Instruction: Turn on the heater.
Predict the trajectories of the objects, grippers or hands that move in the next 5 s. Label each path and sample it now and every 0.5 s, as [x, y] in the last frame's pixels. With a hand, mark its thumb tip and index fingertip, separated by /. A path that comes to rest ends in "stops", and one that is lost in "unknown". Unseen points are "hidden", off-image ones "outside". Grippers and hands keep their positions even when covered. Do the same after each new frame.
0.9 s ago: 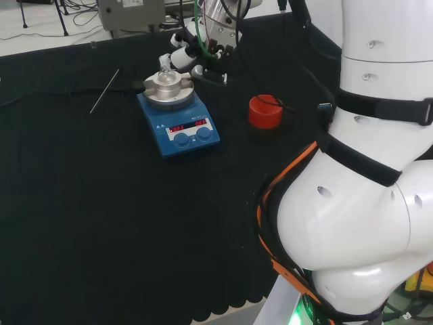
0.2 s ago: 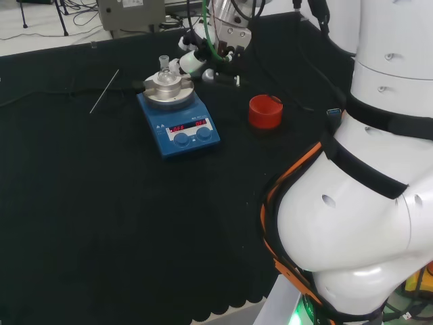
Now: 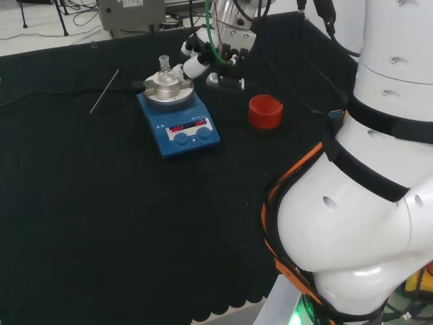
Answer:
five-fingered robot hand: [177, 70]/[185, 51] [184, 82]/[188, 61] [190, 96]/[186, 79] [194, 105]/[184, 92] [196, 118]/[183, 106] [198, 131]/[181, 121] [199, 138]/[180, 131] [198, 142]/[180, 135] [195, 144]/[178, 138] [196, 145]/[178, 138] [199, 145]/[181, 139]

